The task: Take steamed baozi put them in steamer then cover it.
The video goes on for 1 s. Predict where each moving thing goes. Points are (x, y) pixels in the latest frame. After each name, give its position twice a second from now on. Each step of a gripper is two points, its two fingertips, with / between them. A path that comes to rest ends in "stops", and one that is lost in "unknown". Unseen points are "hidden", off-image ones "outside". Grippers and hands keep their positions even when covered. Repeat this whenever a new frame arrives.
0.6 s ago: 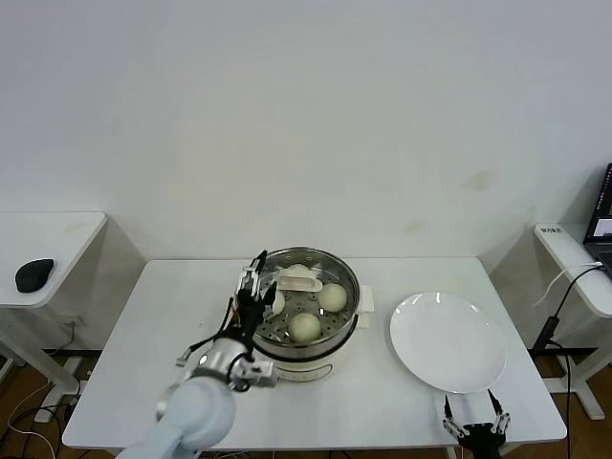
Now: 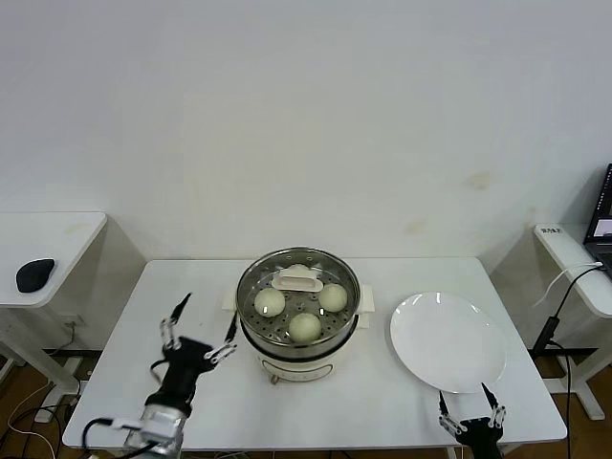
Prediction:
robot's left gripper: (202, 287)/(246, 308) (153, 349)/(200, 348) (155, 381)/(199, 375)
robot's right gripper: (488, 388)/(448, 392) (474, 381)/(435, 389) (463, 377)/(424, 386)

